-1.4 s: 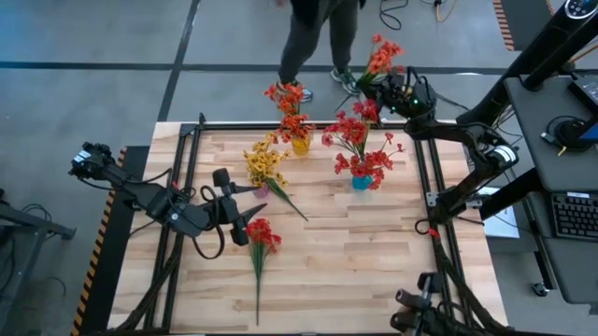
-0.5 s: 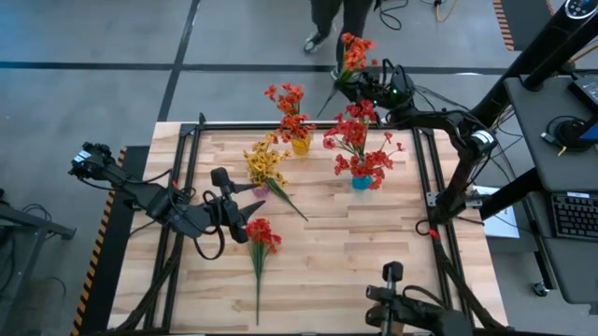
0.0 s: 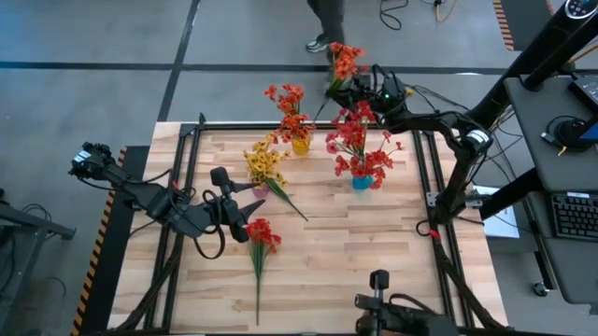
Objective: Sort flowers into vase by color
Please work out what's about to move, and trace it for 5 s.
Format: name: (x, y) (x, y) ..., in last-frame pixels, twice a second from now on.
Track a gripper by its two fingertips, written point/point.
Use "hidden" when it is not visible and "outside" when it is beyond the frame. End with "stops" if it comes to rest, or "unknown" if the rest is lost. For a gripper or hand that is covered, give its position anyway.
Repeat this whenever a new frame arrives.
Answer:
orange flower bunch: (340, 71) (336, 75) (331, 78) (328, 81) (327, 83) (325, 85) (324, 89) (322, 98) (317, 105) stops
robot's right gripper: (326, 92)/(326, 91) (319, 95)/(319, 94) (315, 100)/(316, 99) (314, 101)/(314, 101) (313, 103)/(313, 103) (312, 104)/(313, 103) (311, 106)/(312, 104) (311, 110)/(311, 106) (307, 116)/(308, 108) (308, 116)/(311, 107) (316, 112)/(320, 103)

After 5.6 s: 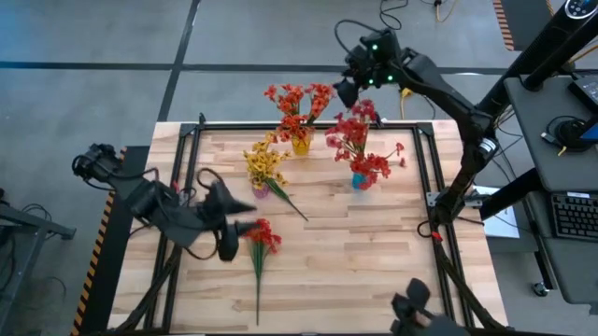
red flower bunch: (260, 254) (260, 254) (260, 254) (260, 254) (263, 256) (265, 258) (274, 272) (294, 304) (314, 327) (312, 315) (288, 288)
robot's left gripper: (257, 207)/(261, 220) (251, 261)/(260, 270) (252, 273)/(263, 278) (253, 269)/(268, 274) (256, 269)/(264, 272) (251, 275)/(251, 276) (261, 273)/(262, 273) (277, 284)/(278, 284) (296, 328)/(296, 328) (305, 318)/(305, 319) (288, 280)/(288, 280)
robot's right gripper: (332, 87)/(340, 77) (353, 74)/(361, 63) (363, 88)/(370, 76) (356, 102)/(361, 88) (352, 110)/(357, 96) (357, 114)/(361, 102) (359, 145)/(358, 129) (345, 202)/(341, 185) (356, 251)/(349, 234) (355, 269)/(350, 252) (325, 284)/(321, 266)

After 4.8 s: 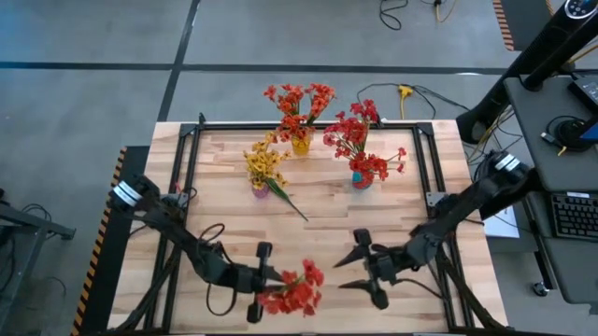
red flower bunch: (291, 290) (283, 284) (279, 280) (279, 278) (282, 275) (316, 223) (348, 169) (350, 161) (351, 154) stops
robot's left gripper: (295, 288)/(295, 289) (282, 275)/(282, 275) (280, 278)/(280, 278) (280, 272)/(280, 274) (280, 264)/(279, 278) (281, 251)/(281, 274) (293, 243)/(292, 262) (283, 221)/(283, 239) (275, 213)/(276, 231) (273, 209)/(275, 226) (273, 209)/(275, 226)
robot's right gripper: (340, 287)/(336, 269) (296, 279)/(294, 262) (274, 295)/(272, 271) (270, 285)/(269, 273) (271, 278)/(271, 278) (310, 226)/(310, 226) (344, 171)/(344, 170) (348, 162)/(348, 162) (352, 157)/(352, 157) (353, 154)/(353, 154) (352, 152)/(352, 152)

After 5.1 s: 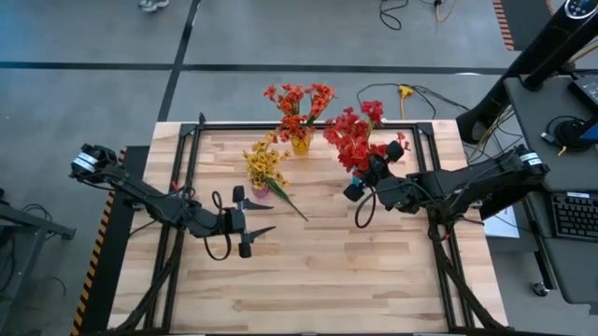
red flower bunch: (351, 152) (349, 153) (347, 153) (345, 157) (344, 160) (344, 163) (339, 168) (334, 173) stops
robot's right gripper: (352, 152)/(352, 152) (352, 156)/(353, 156) (350, 159)/(350, 159) (348, 161)/(349, 159) (345, 163)/(352, 156) (344, 166)/(354, 155) (344, 171)/(356, 158) (351, 172)/(364, 160) (352, 171)/(363, 159) (352, 192)/(359, 176) (339, 191)/(346, 177)

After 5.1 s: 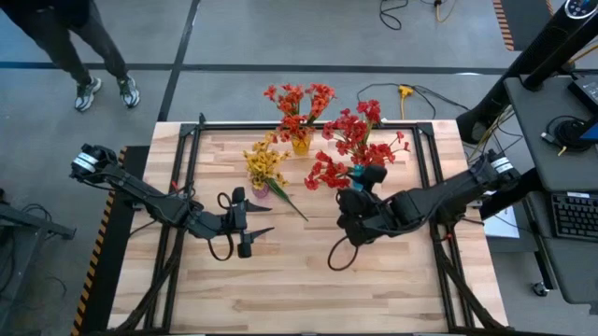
red flower bunch: (334, 174) (334, 174) (336, 170) (339, 166) (342, 162) (344, 159) (348, 156) (349, 156) stops
robot's left gripper: (272, 211)/(274, 227) (272, 211)/(274, 227) (272, 211)/(274, 227) (272, 211)/(274, 227) (272, 211)/(274, 227) (272, 211)/(274, 227) (272, 211)/(274, 227) (272, 211)/(274, 227) (271, 214)/(273, 230) (253, 242)/(253, 259) (242, 254)/(242, 272)
robot's right gripper: (339, 188)/(346, 175) (339, 182)/(346, 169) (338, 178)/(342, 170) (341, 174)/(342, 170) (351, 165)/(353, 162) (354, 163)/(356, 160) (356, 167)/(358, 163) (353, 170)/(361, 161) (363, 171)/(371, 161) (368, 176)/(376, 166) (379, 209)/(387, 199)

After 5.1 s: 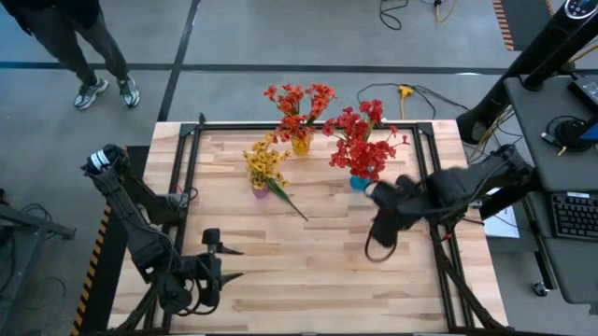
robot's right gripper: (375, 218)/(381, 207) (317, 237)/(319, 224) (286, 222)/(288, 211) (281, 213)/(284, 203) (286, 210)/(289, 200) (285, 206)/(291, 193) (286, 204)/(292, 190) (286, 204)/(292, 191) (287, 204)/(292, 191) (289, 206)/(294, 194) (291, 204)/(295, 196)

